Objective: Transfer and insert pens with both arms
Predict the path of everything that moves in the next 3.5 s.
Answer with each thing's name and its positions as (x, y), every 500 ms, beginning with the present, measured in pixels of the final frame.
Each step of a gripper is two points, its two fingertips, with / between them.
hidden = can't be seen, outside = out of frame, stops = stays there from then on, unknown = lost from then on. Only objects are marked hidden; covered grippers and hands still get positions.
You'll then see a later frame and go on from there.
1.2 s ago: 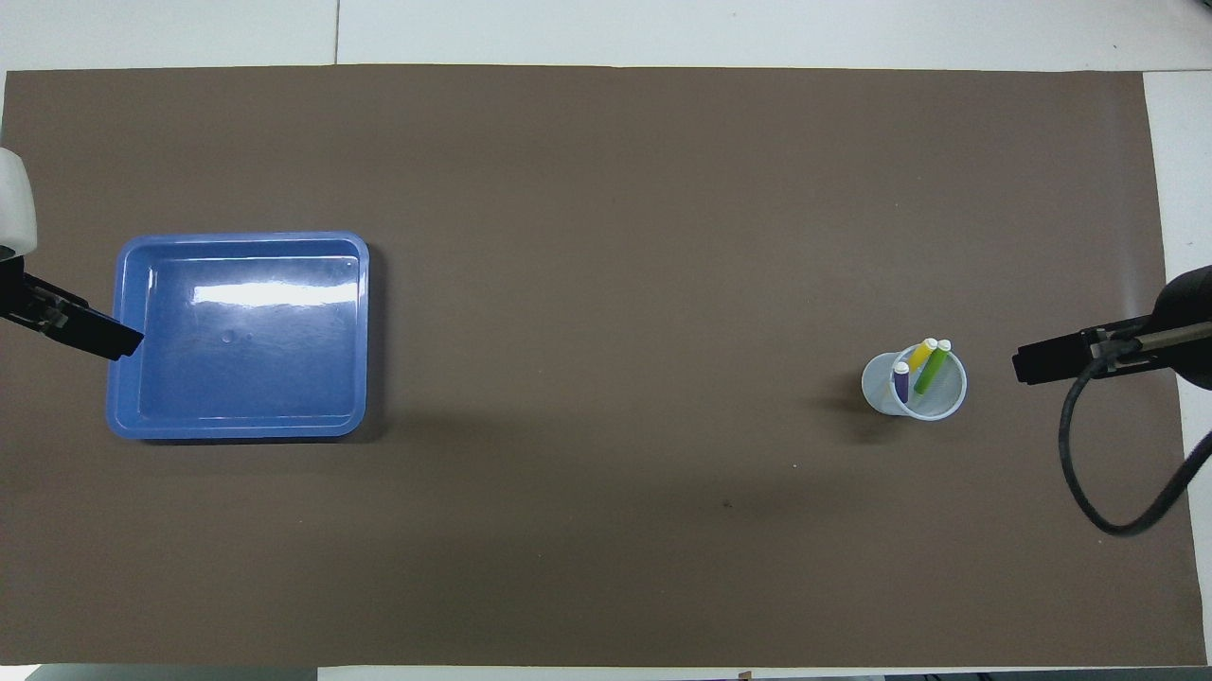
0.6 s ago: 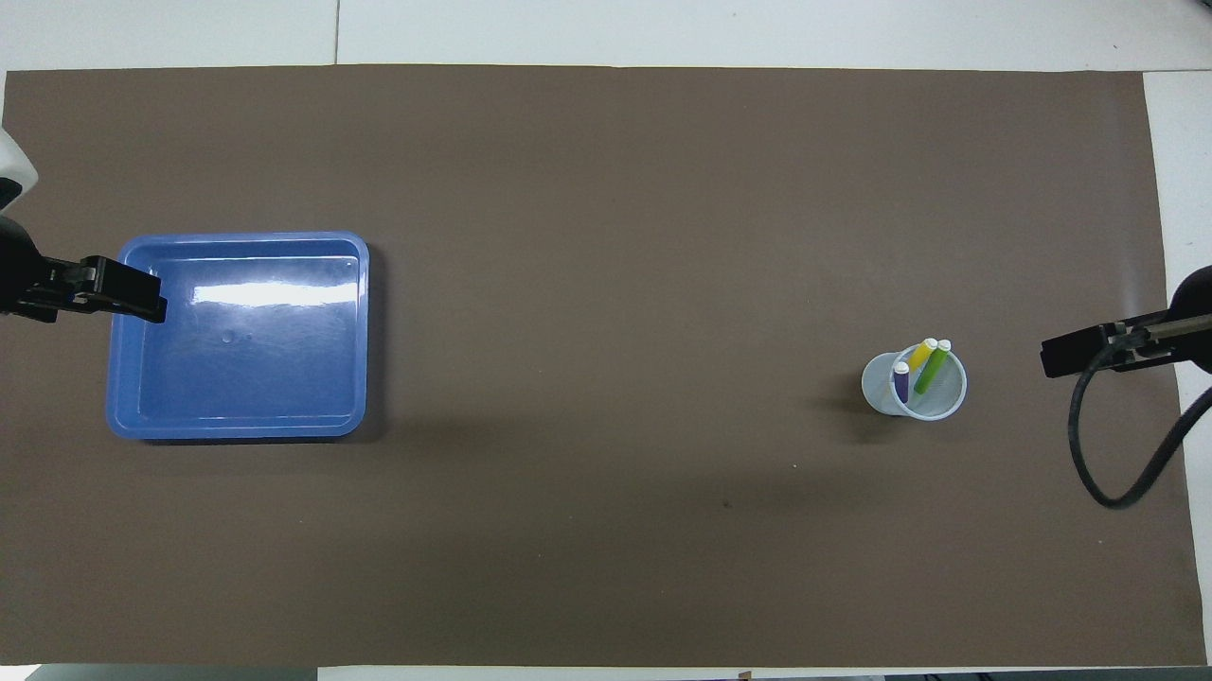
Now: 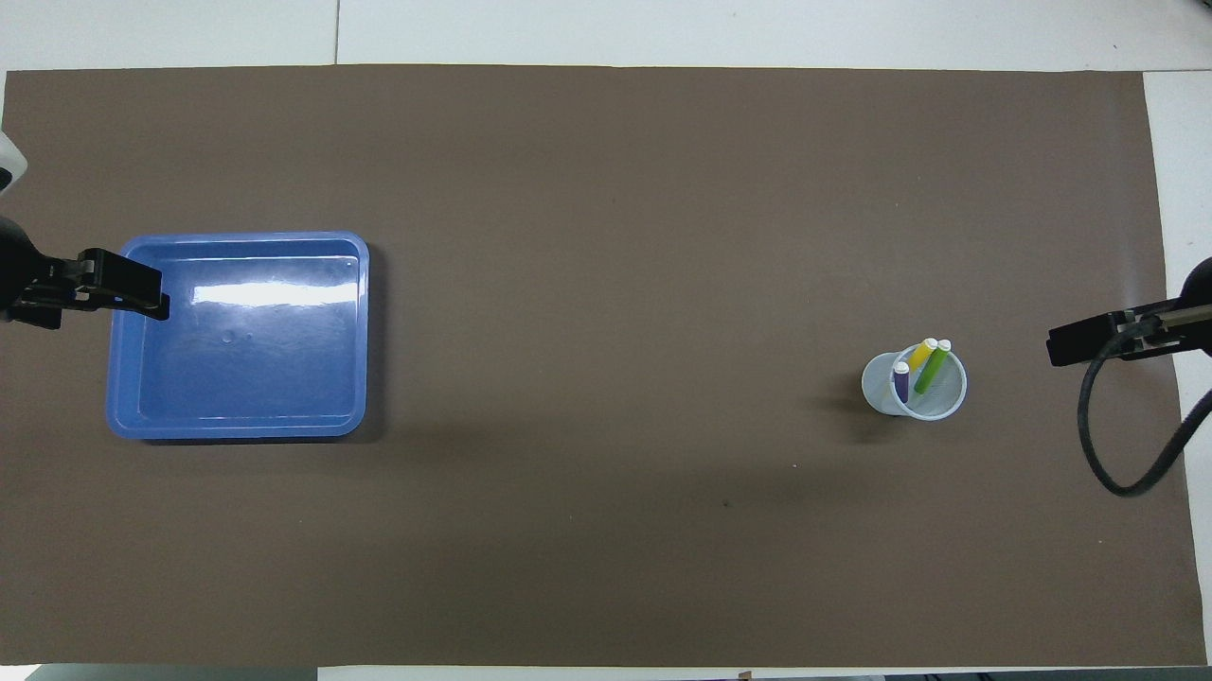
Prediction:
robot's right gripper: (1169, 335)/(1058, 351) (1174, 329)/(1065, 341) (1176, 318)/(1067, 326) (1187, 312)/(1076, 319) stops

